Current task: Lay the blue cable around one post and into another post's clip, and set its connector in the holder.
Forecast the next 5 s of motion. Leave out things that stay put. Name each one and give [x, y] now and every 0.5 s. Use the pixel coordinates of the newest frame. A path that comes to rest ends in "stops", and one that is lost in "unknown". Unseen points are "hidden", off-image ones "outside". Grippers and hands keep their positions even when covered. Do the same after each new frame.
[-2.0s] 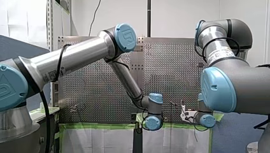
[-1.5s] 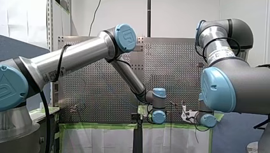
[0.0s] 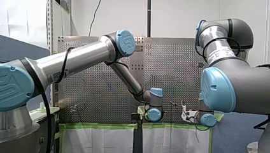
robot's left gripper: [160, 108] [158, 107] [160, 106] [160, 107] [159, 106] [157, 107] [155, 108] [156, 107] [155, 105] stops
robot's right gripper: [192, 114] [192, 113] [193, 109] [195, 107] [197, 106] [197, 106] [199, 105] [201, 104] [202, 103] [202, 98] [203, 98]

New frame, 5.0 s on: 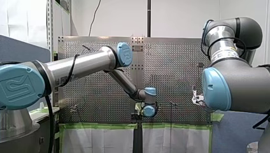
robot's left gripper: [156, 104] [156, 108] [161, 106] [162, 107] [162, 107] [159, 106] [158, 106] [160, 107] [162, 104] stops

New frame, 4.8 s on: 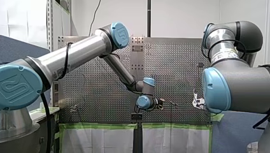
thin blue cable: [123, 86] [123, 86] [123, 86] [123, 86] [123, 84] [122, 83] [122, 82] stops
robot's left gripper: [162, 105] [162, 105] [162, 105] [161, 102] [153, 99] [147, 89] [139, 83] [127, 80] [118, 73] [110, 68] [99, 64]

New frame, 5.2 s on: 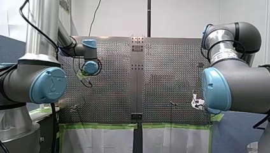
robot's left gripper: [96, 62] [88, 63] [78, 62] [72, 57] [83, 57] [80, 58] [79, 62] [82, 68] [78, 71] [79, 69] [80, 69]
robot's right gripper: [201, 103] [201, 103] [200, 103] [200, 103] [200, 103] [200, 103] [200, 103] [200, 103] [200, 103] [200, 100] [198, 94]

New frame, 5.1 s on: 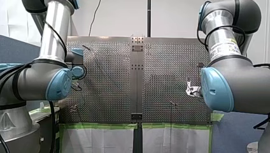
robot's right gripper: [198, 92] [197, 82] [194, 70] [197, 63] [200, 65] [204, 66] [203, 64] stops

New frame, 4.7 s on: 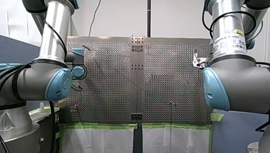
robot's left gripper: [81, 69] [81, 69] [81, 69] [81, 69] [81, 69] [81, 69] [81, 69] [81, 69] [79, 70] [72, 71] [73, 68]

